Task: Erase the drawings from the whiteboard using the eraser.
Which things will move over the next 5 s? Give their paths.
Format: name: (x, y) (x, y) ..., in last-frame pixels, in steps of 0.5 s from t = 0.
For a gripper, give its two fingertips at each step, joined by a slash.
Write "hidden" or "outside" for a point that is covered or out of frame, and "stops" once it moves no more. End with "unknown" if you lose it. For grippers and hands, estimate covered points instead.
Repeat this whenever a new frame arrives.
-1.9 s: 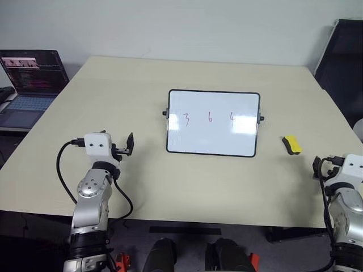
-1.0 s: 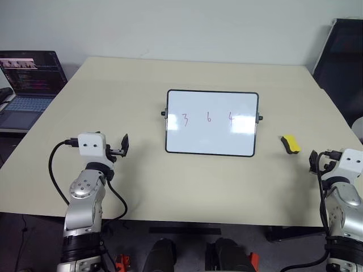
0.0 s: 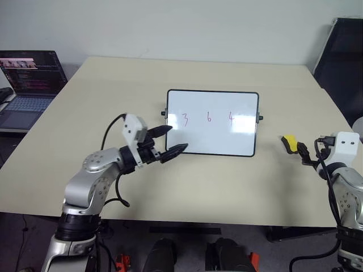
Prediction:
yellow and black eraser: (291, 144) (291, 144) (291, 144) (292, 143) (293, 142) (288, 133) (271, 112) (249, 104) (240, 105) (237, 119) (235, 130)
left gripper: (172, 127)/(188, 144) (212, 128)/(222, 150) (215, 135)/(226, 159) (215, 135)/(226, 159) (214, 134)/(225, 158) (205, 131)/(218, 153) (185, 127)/(203, 144) (177, 124)/(196, 139) (182, 124)/(200, 140) (186, 125)/(203, 141) (186, 124)/(204, 141)
right gripper: (298, 142)/(324, 139) (284, 140)/(309, 136) (282, 140)/(306, 135) (284, 141)/(303, 136) (286, 143)/(301, 139) (281, 135)/(294, 131) (265, 114)/(278, 109) (242, 106)/(256, 100) (234, 107)/(247, 101) (231, 120)/(243, 114) (230, 131)/(241, 125)

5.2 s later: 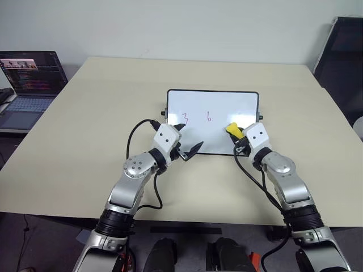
yellow and black eraser: (235, 133) (251, 121) (252, 129) (245, 127) (237, 119) (228, 111) (222, 106) (216, 116) (214, 127) (215, 104) (209, 107)
left gripper: (186, 124)/(204, 141) (185, 125)/(204, 142) (185, 125)/(204, 142) (185, 125)/(204, 142) (182, 126)/(200, 143) (177, 127)/(196, 143) (172, 128)/(191, 143) (167, 126)/(187, 141) stops
right gripper: (230, 134)/(241, 128) (243, 122)/(258, 116) (244, 130)/(258, 124) (237, 127)/(250, 121) (229, 120)/(242, 114) (221, 112)/(233, 105) (215, 108)/(226, 100) (209, 118)/(219, 110) (208, 129)/(217, 120) (208, 106)/(218, 97) (205, 110)/(214, 103)

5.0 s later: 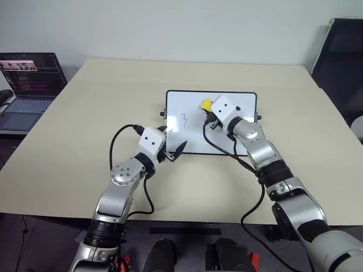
yellow and black eraser: (209, 107) (213, 130) (217, 123) (219, 108) (213, 128) (222, 131) (246, 137) (239, 135) (222, 123) (206, 114) (195, 110)
left gripper: (167, 126)/(187, 141) (167, 125)/(187, 139) (169, 124)/(189, 138) (170, 123)/(190, 137) (169, 123)/(189, 138) (168, 123)/(188, 138) (168, 124)/(188, 138) (169, 124)/(189, 139) (167, 129)/(186, 143) (161, 131)/(182, 145) (158, 132)/(179, 145)
right gripper: (205, 110)/(214, 103) (209, 134)/(217, 125) (213, 127)/(222, 118) (214, 111)/(224, 103) (209, 132)/(217, 122) (217, 134)/(226, 126) (240, 139)/(251, 132) (233, 137)/(243, 129) (216, 125)/(226, 117) (200, 117)/(209, 108) (191, 114)/(199, 105)

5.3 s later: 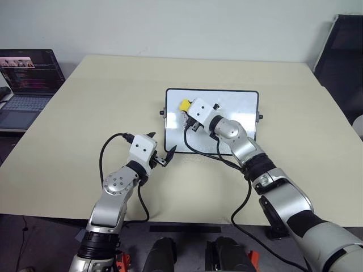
yellow and black eraser: (188, 108) (187, 116) (189, 130) (198, 111) (192, 119) (193, 133) (208, 134) (225, 136) (250, 132) (273, 143) (286, 154)
left gripper: (156, 132)/(177, 145) (156, 131)/(176, 144) (151, 131)/(173, 143) (153, 130)/(175, 142) (152, 132)/(174, 144) (151, 132)/(173, 143) (154, 130)/(175, 142) (160, 128)/(180, 141) (177, 129)/(195, 144) (202, 140)/(214, 162) (217, 149)/(226, 174)
right gripper: (185, 112)/(193, 103) (184, 121)/(190, 111) (187, 135)/(192, 125) (195, 116)/(202, 107) (189, 123)/(195, 114) (190, 138)/(196, 128) (204, 137)/(213, 129) (220, 140)/(230, 133) (245, 136)/(257, 129) (266, 147)/(279, 141) (279, 157)/(293, 152)

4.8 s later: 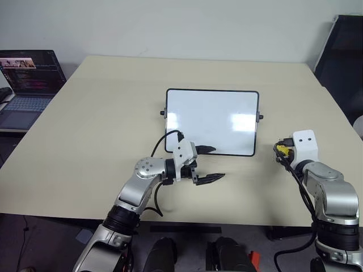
left gripper: (217, 149)/(226, 174) (216, 148)/(225, 173) (214, 147)/(224, 171) (213, 146)/(223, 171) (213, 146)/(223, 170) stops

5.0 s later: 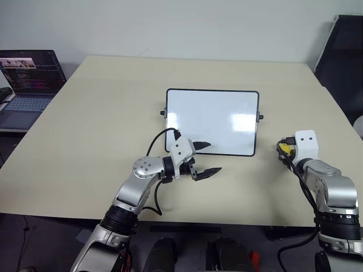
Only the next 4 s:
left gripper: (211, 144)/(222, 168) (211, 144)/(222, 168) (211, 143)/(222, 167) (212, 143)/(222, 167) (212, 143)/(222, 167) (212, 143)/(223, 166) (211, 142)/(221, 165) (196, 131)/(209, 153) (153, 110)/(175, 122)
right gripper: (280, 155)/(294, 151) (281, 155)/(295, 150) (282, 154)/(296, 150) (282, 153)/(296, 149) (283, 149)/(297, 145) (283, 149)/(299, 148) (284, 148)/(304, 149) (289, 140)/(315, 142) (294, 126)/(322, 128)

